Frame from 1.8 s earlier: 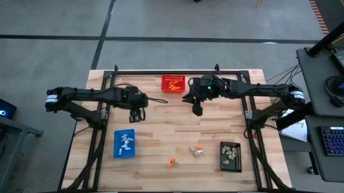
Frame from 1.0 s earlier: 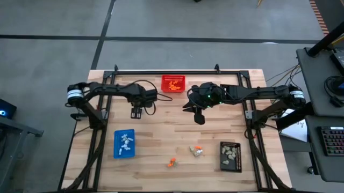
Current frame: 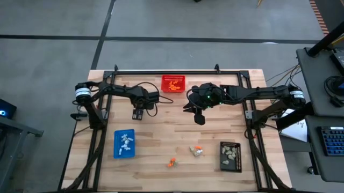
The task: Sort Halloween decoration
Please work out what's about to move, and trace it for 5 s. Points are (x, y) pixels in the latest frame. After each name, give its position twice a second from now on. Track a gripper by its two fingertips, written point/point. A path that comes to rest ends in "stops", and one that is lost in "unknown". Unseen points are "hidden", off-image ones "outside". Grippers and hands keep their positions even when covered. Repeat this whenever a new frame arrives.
robot's left gripper: (139, 105)/(138, 111) (138, 108)/(138, 108) (136, 105)/(136, 105) (137, 124)/(137, 125) (129, 140)/(129, 140) (125, 136)/(126, 140) (129, 134)/(131, 139) (144, 120)/(146, 125) (144, 104)/(146, 107) (143, 101)/(147, 104) (143, 105)/(147, 109)
robot's right gripper: (184, 111)/(183, 109) (184, 111)/(183, 109) (184, 111)/(184, 109) (183, 111)/(183, 110) (182, 112)/(182, 110) (182, 115)/(182, 113) (184, 125)/(184, 123) (187, 136)/(187, 134) (188, 134)/(188, 132) stops

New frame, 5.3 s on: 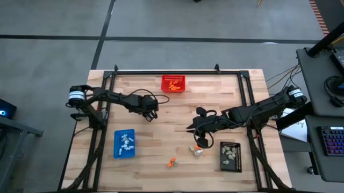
small gray decoration: hidden hidden (174, 118) (176, 120) (177, 122) (179, 124) (180, 125) (181, 125) (183, 125) (184, 124) hidden
robot's left gripper: (143, 107)/(146, 110) (145, 108)/(146, 109) (168, 112)/(168, 112) (179, 123)/(179, 124) (181, 124)/(181, 125) (181, 124)/(181, 125) (181, 124)/(181, 125) (181, 123)/(181, 127) (181, 123)/(181, 130) (177, 122)/(177, 130) (177, 122)/(177, 130)
robot's right gripper: (187, 131)/(187, 129) (187, 131)/(187, 129) (187, 130)/(187, 128) (184, 129)/(184, 125) (179, 130)/(179, 123) (178, 129)/(178, 123) (178, 126)/(178, 125) (177, 126)/(177, 125) (178, 127)/(178, 125) (187, 130)/(187, 128) (219, 156)/(220, 155)

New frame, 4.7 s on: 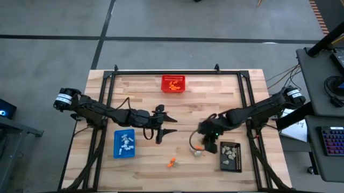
robot's left gripper: (177, 122)/(177, 130) (177, 122)/(177, 130) (177, 122)/(177, 130) (177, 122)/(177, 130) (177, 122)/(177, 130) (172, 119)/(172, 127) stops
robot's right gripper: (200, 142)/(200, 141) (227, 160)/(228, 159) (228, 162)/(229, 159) (222, 162)/(223, 158) (205, 144)/(206, 141) (195, 146)/(196, 143) (191, 148)/(192, 145) (191, 148)/(193, 145) (199, 148)/(200, 145) stops

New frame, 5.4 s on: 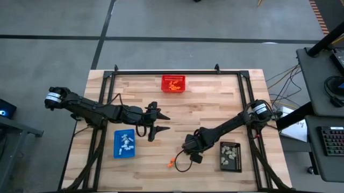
robot's left gripper: (170, 119)/(170, 127) (170, 119)/(170, 127) (163, 110)/(164, 118) (161, 108)/(162, 117) (162, 109)/(162, 117) (163, 111)/(164, 118) (165, 122)/(166, 129) (169, 136)/(170, 143) (173, 145)/(174, 153) (167, 154)/(168, 162) (168, 160)/(169, 168)
robot's right gripper: (197, 147)/(198, 147) (191, 129)/(191, 129) (174, 98)/(174, 97) (166, 80)/(166, 80) (166, 81)/(167, 80) (167, 80)/(168, 78) (177, 93)/(177, 92) (183, 123)/(183, 121) (193, 146)/(193, 145) (198, 158)/(198, 156) (198, 157)/(198, 155)

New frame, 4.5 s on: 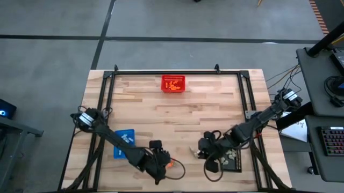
small orange decoration: (170, 165) (170, 165) (170, 165) (170, 165) (170, 164) (170, 162) (169, 151) (168, 138) hidden hidden (168, 84)
robot's left gripper: (167, 154)/(168, 162) (168, 160)/(169, 168) (168, 160)/(170, 168) (168, 161)/(169, 168) (169, 164)/(170, 166) (167, 163)/(167, 164) (165, 158)/(165, 159) (167, 138)/(167, 138) (169, 109)/(169, 109) (172, 89)/(172, 89) (167, 84)/(167, 84)
robot's right gripper: (198, 158)/(198, 156) (198, 157)/(198, 155) (198, 156)/(198, 154) (198, 156)/(198, 154) (197, 155)/(197, 154) (197, 155)/(197, 154) (197, 154)/(197, 152) (194, 146)/(194, 144) (193, 141)/(193, 139) (190, 130)/(190, 128) (188, 119)/(189, 118)

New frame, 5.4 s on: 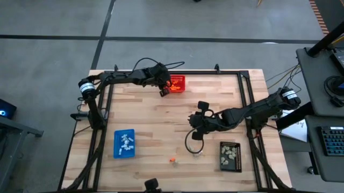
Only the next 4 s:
robot's left gripper: (166, 81)/(167, 83) (167, 81)/(168, 83) (173, 94)/(174, 97) (168, 109)/(169, 112) (167, 115)/(168, 118) stops
robot's right gripper: (188, 119)/(189, 117) (188, 119)/(189, 117) (185, 128)/(186, 126) (179, 142)/(179, 141) (192, 145)/(193, 144) (192, 147)/(193, 144) (191, 150)/(193, 146) (191, 149)/(192, 145) (200, 146)/(199, 142)

